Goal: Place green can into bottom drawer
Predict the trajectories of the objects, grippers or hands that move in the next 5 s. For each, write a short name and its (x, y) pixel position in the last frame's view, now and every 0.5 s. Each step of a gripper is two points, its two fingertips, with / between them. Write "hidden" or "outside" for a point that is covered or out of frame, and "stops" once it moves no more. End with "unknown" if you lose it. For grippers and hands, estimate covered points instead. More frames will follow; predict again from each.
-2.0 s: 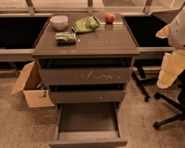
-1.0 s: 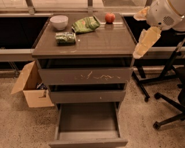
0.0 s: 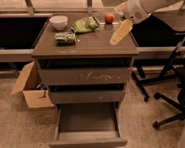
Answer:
green can: (66, 38) (66, 38) (66, 38) (66, 38) (66, 38) (66, 38) (66, 38) (65, 38) (64, 35) (61, 31) (60, 31)
robot gripper: (113, 43)/(115, 9) (99, 39)/(103, 9) (91, 38)/(98, 10) (82, 39)/(89, 14) (75, 40)/(81, 19) (69, 42)/(76, 24) (68, 45)/(75, 29) (67, 44)/(70, 33) (66, 40)/(68, 31) (64, 35)/(66, 26) (64, 36)/(65, 25)

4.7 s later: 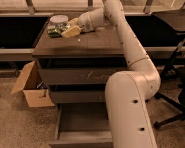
green can: (59, 30) (60, 32) (60, 36) (58, 49) (56, 61) (58, 69) (60, 78) (64, 92) (67, 101) (73, 108) (80, 117)
robot gripper: (63, 35)/(64, 25) (64, 37)/(65, 27) (64, 42)/(65, 31) (63, 53)/(63, 42) (62, 65)/(62, 54) (63, 74)/(63, 62) (64, 82)/(64, 71) (69, 96)/(68, 86) (71, 104)/(71, 94) (77, 111)/(76, 102) (83, 120)/(82, 112)

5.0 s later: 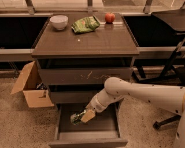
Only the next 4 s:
green can: (80, 117) (85, 124) (87, 126) (90, 124) (95, 121) (95, 120) (94, 117) (95, 118) (98, 121)
robot gripper: (83, 120)/(82, 112) (87, 128)/(87, 119) (89, 130)/(89, 121) (92, 128)/(91, 120) (97, 125)/(96, 118) (97, 123)/(96, 116) (96, 121)/(95, 114) (96, 120)/(96, 113) (96, 121)/(99, 111)

